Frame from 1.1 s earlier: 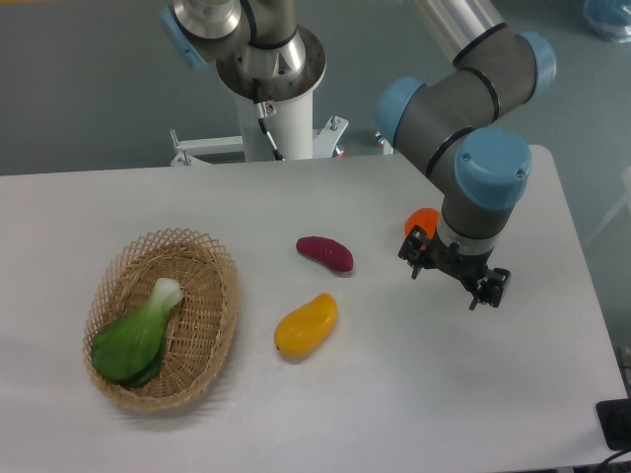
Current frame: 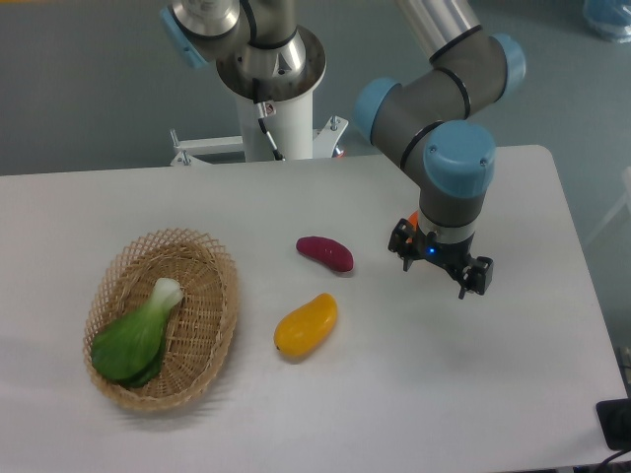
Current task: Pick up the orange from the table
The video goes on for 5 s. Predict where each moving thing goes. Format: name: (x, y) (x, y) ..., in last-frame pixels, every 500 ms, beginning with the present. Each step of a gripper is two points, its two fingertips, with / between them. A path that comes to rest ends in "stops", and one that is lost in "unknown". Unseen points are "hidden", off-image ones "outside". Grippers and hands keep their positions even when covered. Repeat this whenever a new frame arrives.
orange: (426, 230) (426, 230) (426, 230) (426, 230) (426, 230) (426, 230) (426, 230) (426, 230) (426, 230) (434, 233) (447, 240)
gripper: (461, 292)/(410, 267) (451, 281)/(401, 256) (446, 251)/(402, 223) (439, 233)/(398, 203) (434, 224)/(398, 192) (448, 223)/(410, 193) (450, 234)/(412, 205) (445, 239)/(408, 210) (441, 242)/(408, 217) (447, 243)/(417, 221) (466, 249)/(433, 228)

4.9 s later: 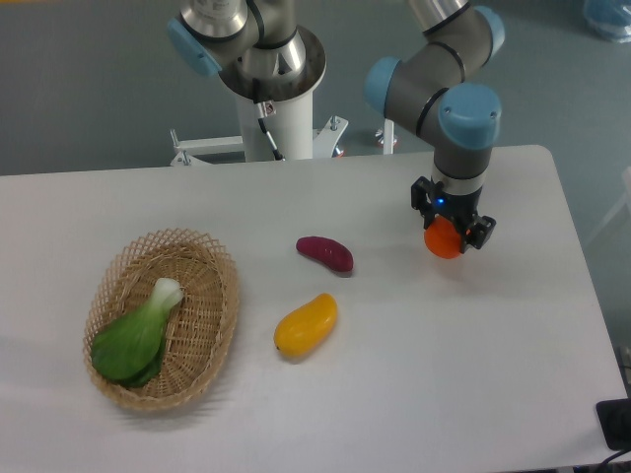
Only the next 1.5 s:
orange: (445, 237) (457, 249) (469, 260) (477, 276)
gripper: (461, 247)/(429, 226) (477, 255)/(441, 234) (490, 267)/(450, 247) (503, 291)/(460, 270)

